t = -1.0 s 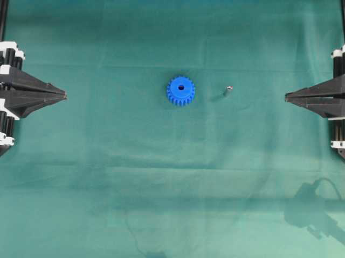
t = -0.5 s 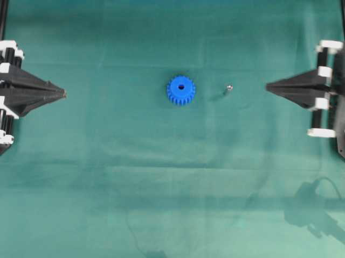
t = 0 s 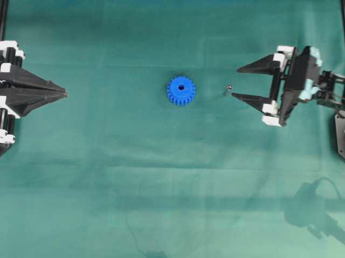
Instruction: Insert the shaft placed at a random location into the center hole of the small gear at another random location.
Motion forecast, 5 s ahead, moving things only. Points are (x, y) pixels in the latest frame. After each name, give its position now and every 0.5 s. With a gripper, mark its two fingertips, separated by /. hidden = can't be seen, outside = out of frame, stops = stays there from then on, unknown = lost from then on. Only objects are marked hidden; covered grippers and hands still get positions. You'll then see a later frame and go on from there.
small metal shaft: (228, 91) (228, 91) (228, 90) (231, 85) (229, 78) (204, 72) (183, 73) (182, 77) stops
robot's right gripper: (223, 84)/(230, 56) (213, 89)/(221, 63) (215, 79)/(218, 71) (217, 73)/(219, 65) (221, 68)/(223, 59) (193, 60)/(195, 51) (166, 59)/(168, 51) (166, 65)/(168, 57) stops

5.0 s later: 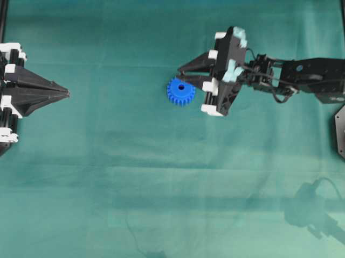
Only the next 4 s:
small metal shaft: (182, 76) (181, 85) (181, 87) stops
robot's right gripper: (166, 65)/(168, 56) (165, 73)/(167, 65) (166, 76)/(168, 68) (166, 77)/(169, 69) (164, 82)/(170, 63) (158, 81)/(167, 53) (168, 74)/(177, 43) (211, 83)/(219, 51) (228, 85)/(235, 54)

